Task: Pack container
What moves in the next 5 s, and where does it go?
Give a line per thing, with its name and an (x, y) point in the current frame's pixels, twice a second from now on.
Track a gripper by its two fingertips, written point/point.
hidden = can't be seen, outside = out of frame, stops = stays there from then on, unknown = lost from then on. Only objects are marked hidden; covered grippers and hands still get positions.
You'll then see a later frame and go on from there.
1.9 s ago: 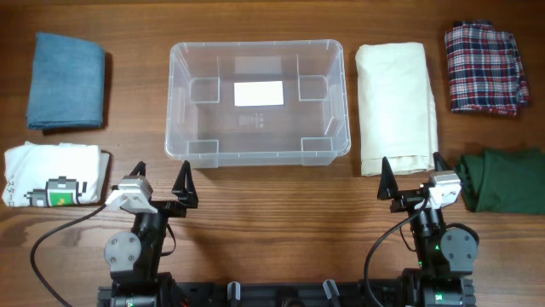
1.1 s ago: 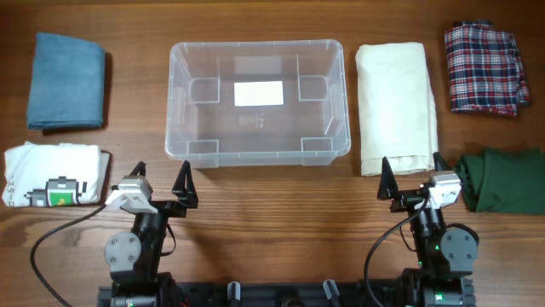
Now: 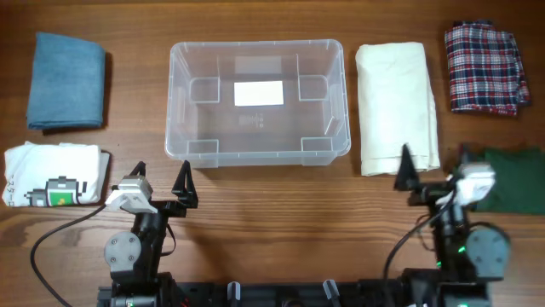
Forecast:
folded cream cloth: (396, 109) (396, 109) (396, 109) (396, 109) (396, 109) (396, 109) (391, 110) (385, 111) (380, 90) (375, 55) (237, 72)
robot's right gripper: (407, 144)/(459, 142) (437, 70)/(489, 68) (424, 100)/(454, 104) (420, 102)/(444, 107) (424, 101)/(448, 107) (416, 116)/(438, 121) (401, 108)/(418, 109) (395, 108)/(396, 109) (426, 79)/(429, 79) (387, 48)/(391, 43) (270, 65)/(271, 59)

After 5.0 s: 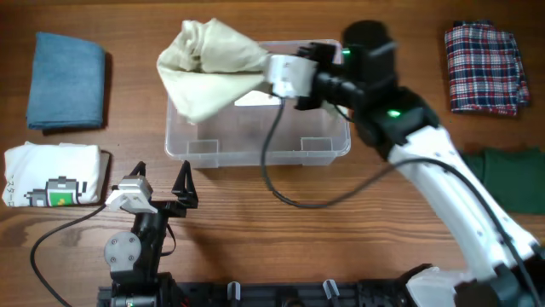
folded cream cloth: (237, 72) (247, 80) (250, 83) (252, 87) (253, 96) (259, 114) stops
robot's right gripper: (270, 65)/(271, 59) (258, 66)/(258, 62) (257, 71)/(257, 66) (256, 72)/(256, 68) (256, 88)/(255, 62) (238, 129)/(245, 86) (266, 93)/(296, 55) (443, 16)/(488, 14) (508, 65)/(540, 82) (516, 81)/(542, 102) (509, 85)/(533, 105)

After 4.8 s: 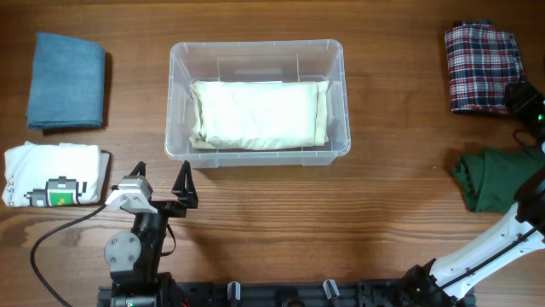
folded plaid cloth: (485, 67) (476, 63) (466, 59) (465, 48) (421, 31) (290, 51) (215, 74) (208, 78) (203, 85) (199, 86) (196, 90)
robot's right gripper: (511, 85)/(535, 105) (505, 83)/(523, 98) (482, 78)/(484, 80) (495, 38)/(497, 39) outside (283, 31)/(285, 29) (207, 60)/(211, 58) (197, 72)/(201, 69) (192, 87)/(195, 84) (182, 94)/(185, 91) (174, 103)/(186, 90)

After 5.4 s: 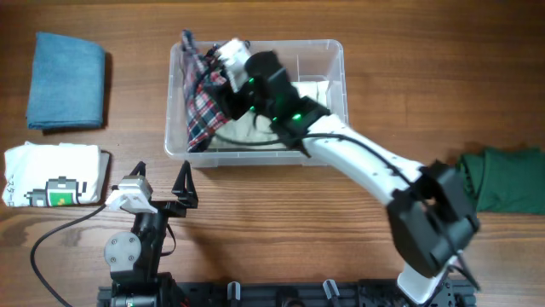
folded plaid cloth: (210, 94) (232, 107) stops
folded dark green cloth: (502, 180) (502, 180) (502, 180) (502, 180) (502, 180) (502, 180) (502, 180) (502, 179) (500, 176) (490, 165) (472, 139)
robot's right gripper: (208, 85)/(227, 70) (230, 75)/(247, 61) (294, 64)/(316, 57) (461, 77)/(484, 113) (524, 151)/(519, 196) (520, 179)/(514, 222) (512, 185)/(512, 228) (511, 180)/(518, 220) (513, 168)/(519, 206) (490, 161)/(492, 179) (473, 154)/(474, 158)

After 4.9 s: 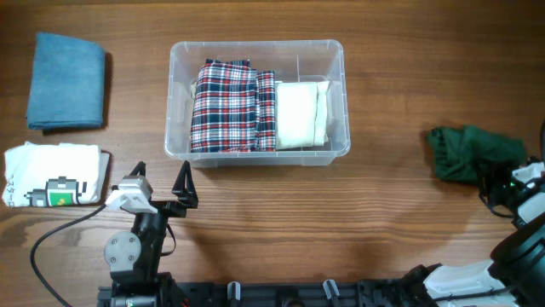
folded dark green cloth: (474, 155) (441, 84) (324, 63) (226, 92) (215, 90) (199, 89) (200, 98) (205, 109) stops
robot's right gripper: (476, 161)/(477, 166) (458, 74)/(461, 75) (310, 75)/(312, 70) (233, 102)/(234, 99) (220, 94)/(222, 92) (205, 90)/(207, 87) (198, 105)/(200, 103) (210, 108)/(212, 106) (205, 111)/(218, 98) (215, 68)/(230, 50) (204, 92)/(212, 82)

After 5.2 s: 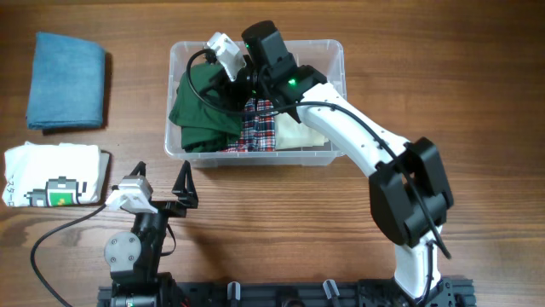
robot's left gripper: (144, 163)/(185, 162) (144, 163)/(185, 162) (144, 163)/(185, 162) (143, 163)/(184, 162) (135, 159)/(181, 161) (98, 98)/(157, 99) (63, 49)/(120, 33) (70, 68)/(116, 63) (61, 85)/(103, 85) (65, 89)/(105, 93) (70, 93)/(78, 94)
robot's right gripper: (202, 93)/(210, 83) (204, 105)/(216, 91) (263, 27)/(298, 6) (416, 10)/(456, 28) (420, 10)/(459, 28) stops

